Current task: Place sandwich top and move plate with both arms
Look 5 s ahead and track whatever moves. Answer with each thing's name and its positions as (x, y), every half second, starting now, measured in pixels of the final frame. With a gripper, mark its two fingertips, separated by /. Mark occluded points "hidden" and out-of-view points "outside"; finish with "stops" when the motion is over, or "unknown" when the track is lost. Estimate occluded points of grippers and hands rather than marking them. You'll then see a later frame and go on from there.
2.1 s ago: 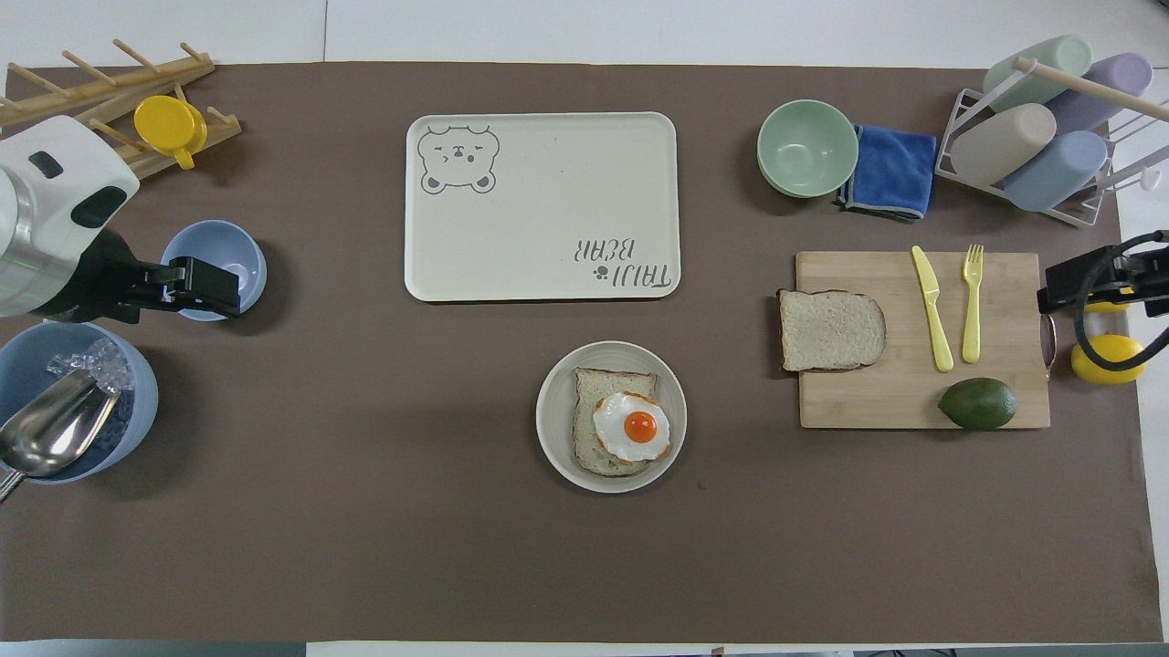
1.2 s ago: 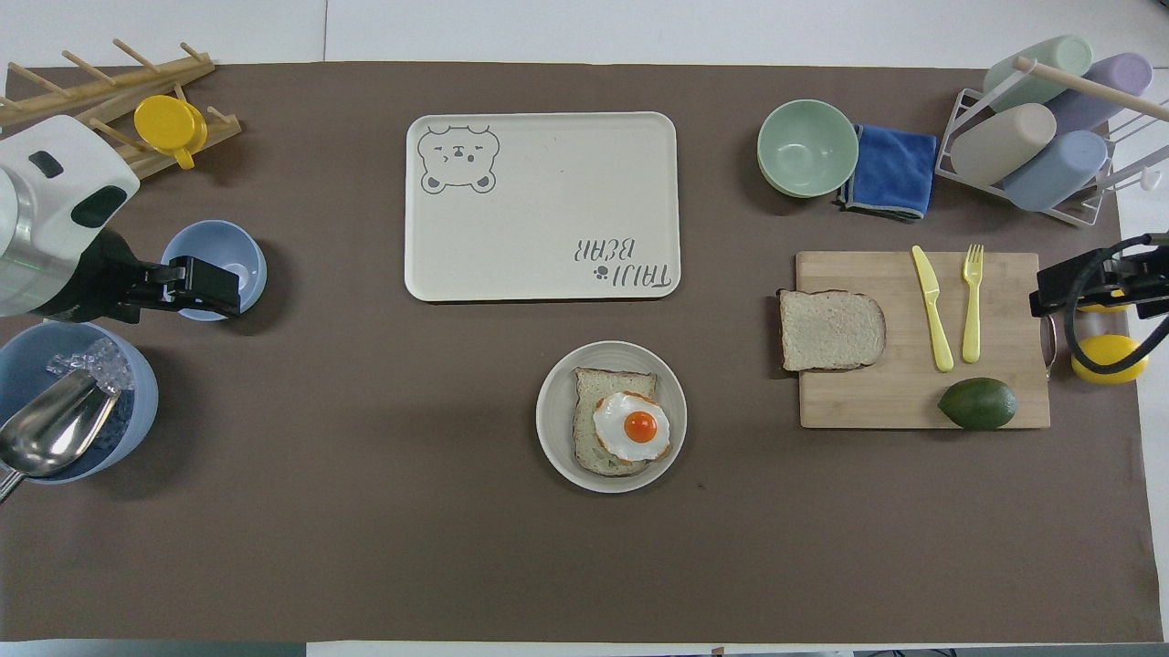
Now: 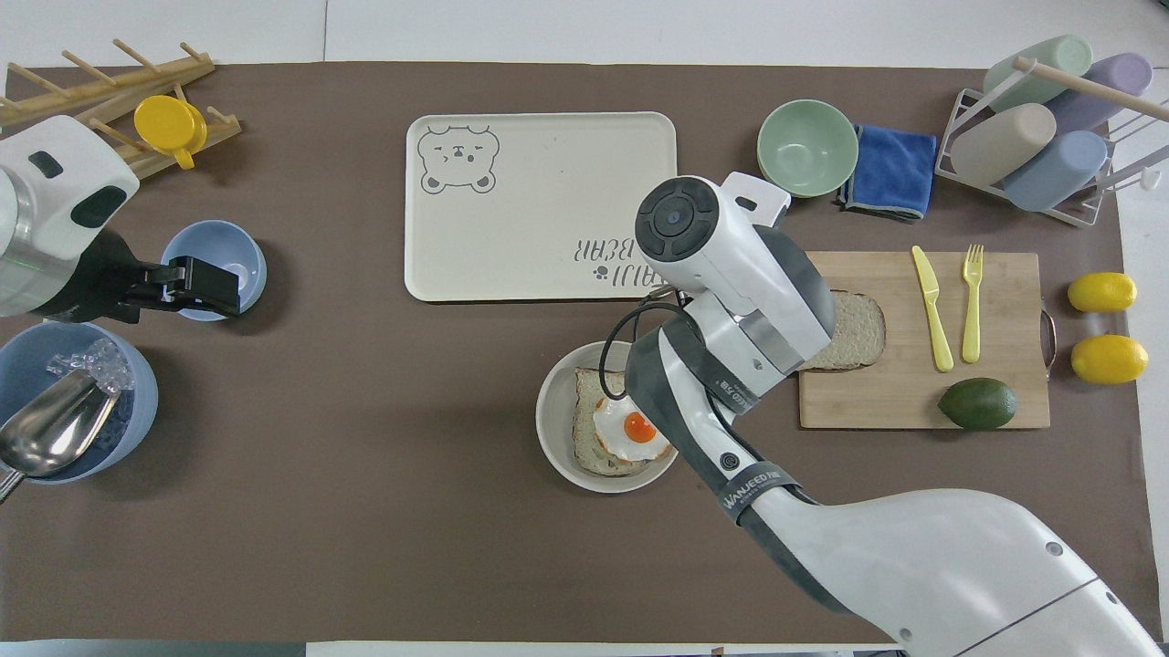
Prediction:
plain bread slice: (831, 330) (831, 330) (831, 330) (831, 330) (832, 330) (775, 343) (681, 385) (633, 413) (628, 416) stops
robot's right gripper: (783, 278)/(717, 301) (806, 286)/(742, 307) (815, 303)/(756, 320) (822, 314)/(763, 329) (810, 324)/(779, 331) (783, 335)/(776, 337) (653, 382)/(647, 384) (612, 419)/(606, 421) (600, 414)/(591, 416) (631, 395)/(567, 394) (833, 303)/(748, 291)

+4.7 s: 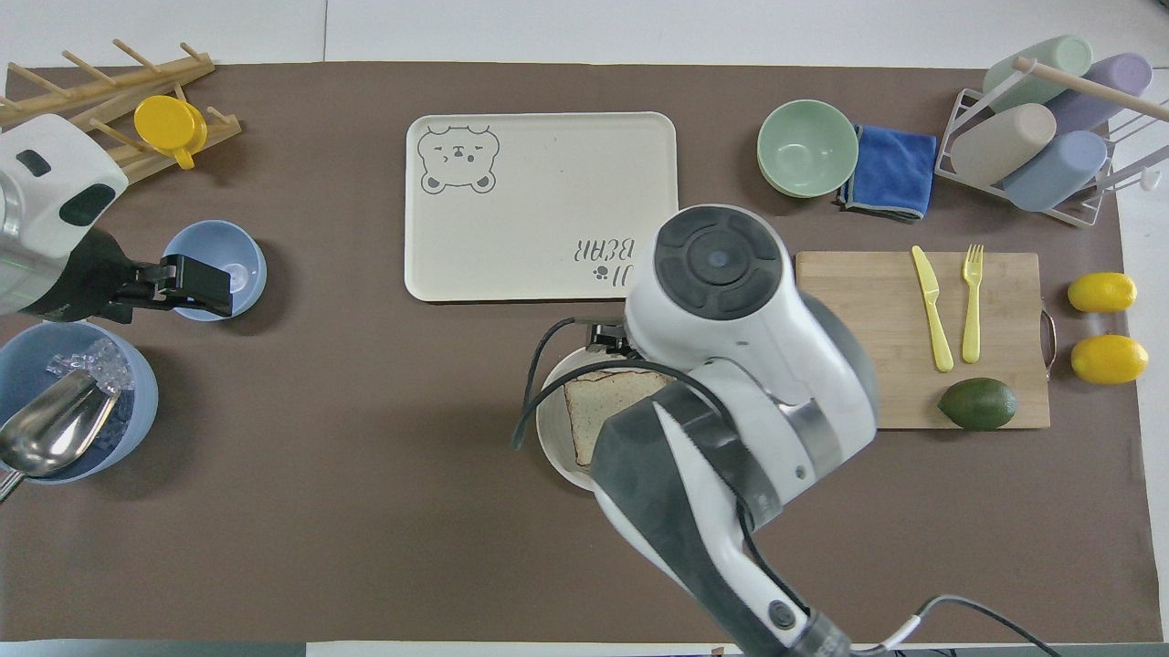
plain bread slice: (623, 416) (623, 416) (623, 416) (623, 416) (623, 416) (623, 416) (621, 416) (618, 416) (616, 405) (598, 359) (558, 277)
round white plate: (610, 416) (610, 416) (610, 416) (610, 416) (610, 416) (610, 416) (609, 416) (607, 416) (606, 407) (587, 366) (550, 288)
bread slice with fried egg: (617, 422) (617, 422) (617, 422) (617, 422) (617, 422) (617, 422) (616, 422) (613, 422) (612, 412) (594, 372) (557, 292)
robot's left gripper: (221, 302)/(126, 309) (288, 309)/(200, 319) (449, 350)/(373, 360) (521, 380)/(454, 389) (544, 408)/(486, 417) (549, 413)/(505, 420) (553, 413)/(519, 418) (541, 413)/(535, 414) (541, 411)/(538, 412) (517, 376)/(514, 377) (480, 316)/(477, 318)
robot's right gripper: (697, 355)/(618, 347) (915, 292)/(827, 283) (1092, 288)/(994, 289) (1092, 303)/(997, 306) (1102, 324)/(1005, 328) (1115, 319)/(1019, 321) (1111, 318)/(1014, 321) (1117, 316)/(1019, 317) stops

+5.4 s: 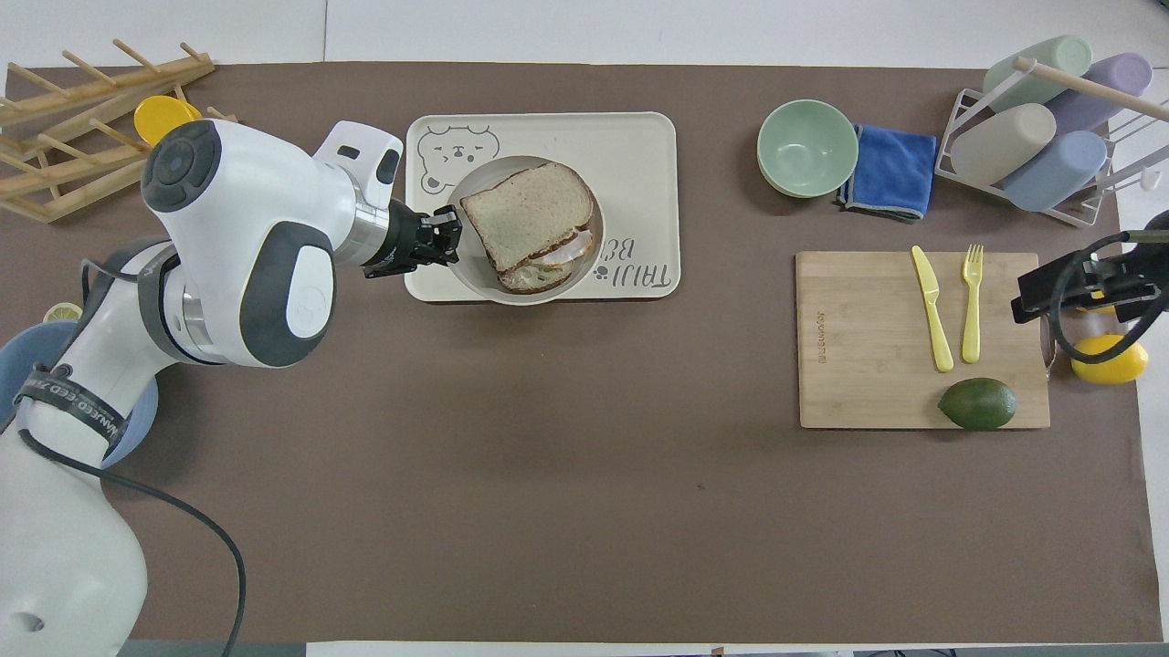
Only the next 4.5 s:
plain bread slice: (528, 215) (533, 193) stops
round white plate: (522, 230) (528, 207) stops
bread slice with fried egg: (530, 234) (533, 209) stops
robot's left gripper: (450, 250)/(447, 251) (461, 225)/(458, 227) (463, 215)/(461, 216) (475, 222)/(449, 233) (435, 205)/(379, 229) (320, 214)/(247, 233) (248, 287)/(156, 298) (207, 319)/(114, 322) (183, 321)/(90, 328) (176, 314)/(79, 320)

